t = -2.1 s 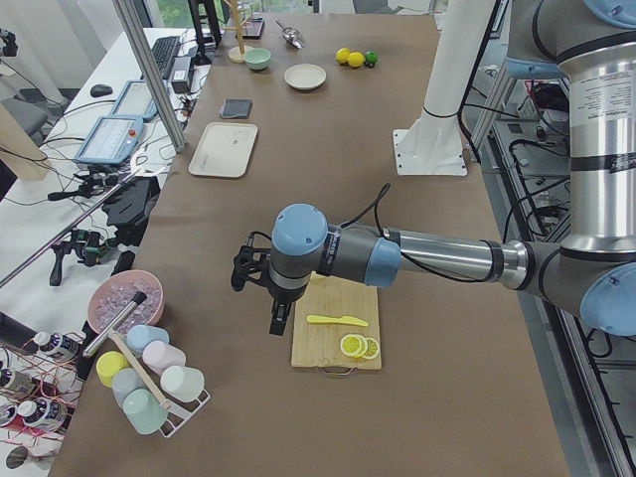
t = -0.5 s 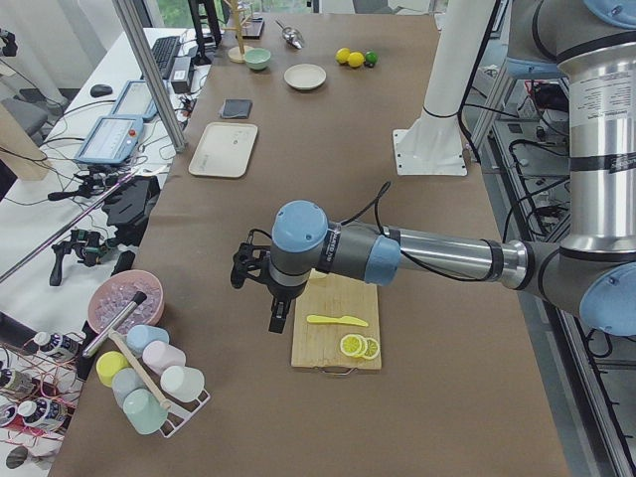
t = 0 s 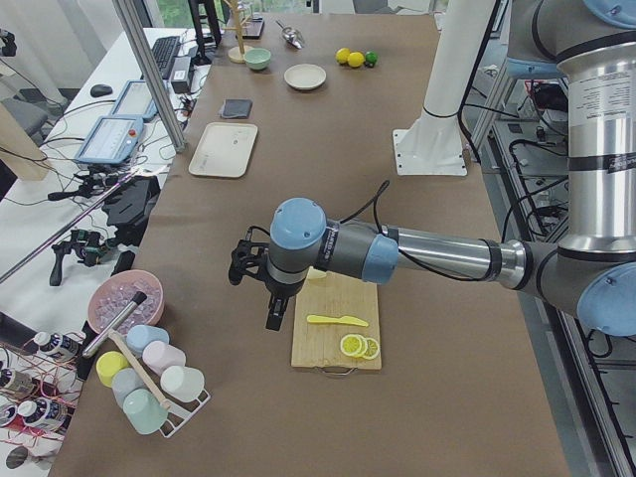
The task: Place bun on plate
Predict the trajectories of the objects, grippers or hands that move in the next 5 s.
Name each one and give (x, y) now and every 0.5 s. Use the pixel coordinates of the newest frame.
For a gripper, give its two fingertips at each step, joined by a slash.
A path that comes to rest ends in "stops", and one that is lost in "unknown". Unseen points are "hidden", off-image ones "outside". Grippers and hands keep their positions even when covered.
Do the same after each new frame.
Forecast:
robot's left gripper: (273, 323)/(282, 288) (269, 325)/(281, 290) (265, 334)/(278, 299) (264, 333)/(278, 298) (267, 324)/(280, 289) (265, 305)/(276, 272) (266, 295)/(276, 264) stops
robot's right gripper: (308, 7)/outside (307, 7)/outside (307, 8)/(308, 1) (307, 10)/(308, 3) (305, 12)/(305, 4) (301, 20)/(301, 13) (300, 32)/(298, 26) (296, 46)/(294, 39) (297, 57)/(296, 50) (300, 65)/(300, 57) (302, 68)/(302, 61)

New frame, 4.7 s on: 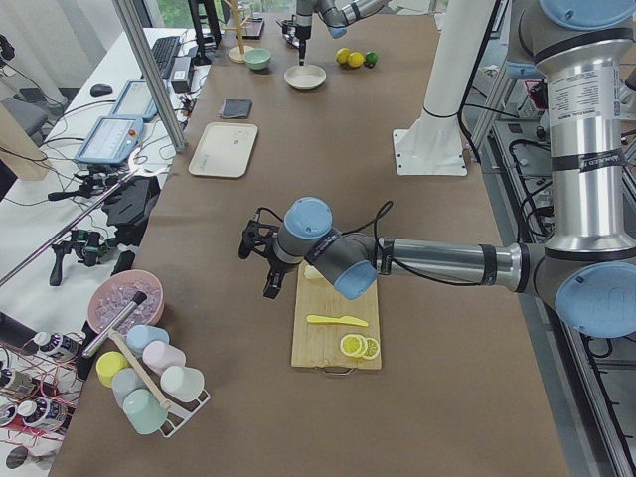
round cream plate: (305, 77) (304, 76) (303, 76) (298, 77) (293, 78) (292, 88) (297, 116) (302, 140) (304, 143) (306, 146) (307, 148)
robot's left gripper: (267, 291)/(277, 260) (267, 291)/(277, 260) (267, 290)/(277, 259) (268, 291)/(277, 260) (269, 288)/(277, 257) (274, 274)/(279, 245) (281, 260)/(283, 233) (283, 259)/(285, 232) (285, 257)/(288, 231) (290, 260)/(292, 233) (302, 274)/(303, 248)
robot's right gripper: (300, 66)/(300, 58) (302, 68)/(302, 61) (301, 67)/(301, 66) (299, 65)/(299, 64) (292, 59)/(292, 59) (291, 82)/(291, 81) (297, 109)/(297, 108) (306, 125)/(306, 125) (309, 131)/(309, 130) (309, 132)/(310, 129) (302, 123)/(305, 116)

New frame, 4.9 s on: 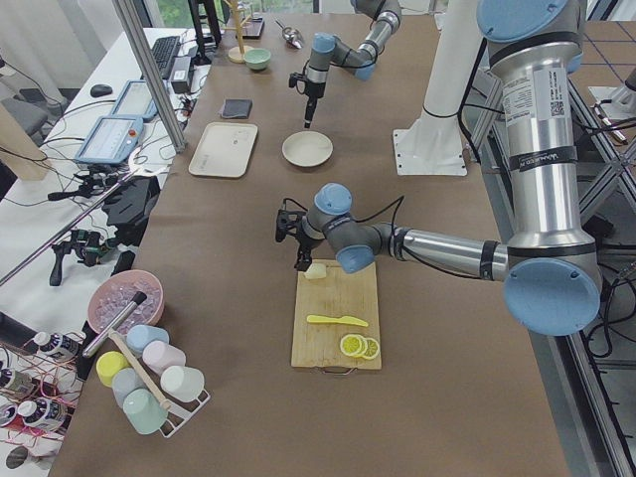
small pale bun: (315, 271) (315, 271) (315, 271) (312, 268) (309, 266) (305, 260) (288, 213) (277, 170) (295, 150) (301, 150) (307, 151)
robot's left gripper: (300, 271)/(301, 245) (312, 282)/(314, 256) (316, 282)/(319, 261) (316, 278)/(317, 267) (314, 273)/(315, 265) (306, 264)/(306, 257) (278, 217)/(279, 212) (279, 170)/(279, 165) (297, 152)/(297, 147) (306, 147)/(307, 142) (311, 151)/(312, 147)
robot's right gripper: (304, 126)/(306, 119) (294, 110)/(298, 104) (290, 103)/(294, 97) (285, 92)/(291, 87) (281, 69)/(286, 61) (285, 41)/(286, 31) (299, 25)/(299, 15) (310, 16)/(309, 6) (315, 16)/(314, 7) stops

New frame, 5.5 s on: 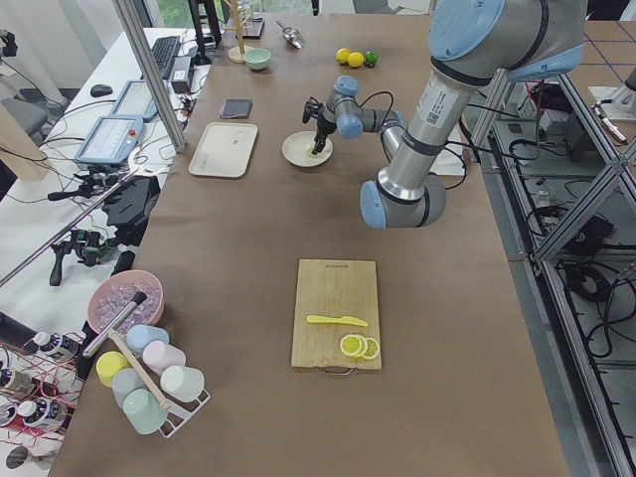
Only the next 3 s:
robot's left gripper: (314, 154)/(315, 144) (295, 147)/(299, 131) (254, 159)/(259, 141) (228, 203)/(235, 184) (204, 266)/(218, 243) (228, 318)/(239, 285) (245, 329)/(253, 294)

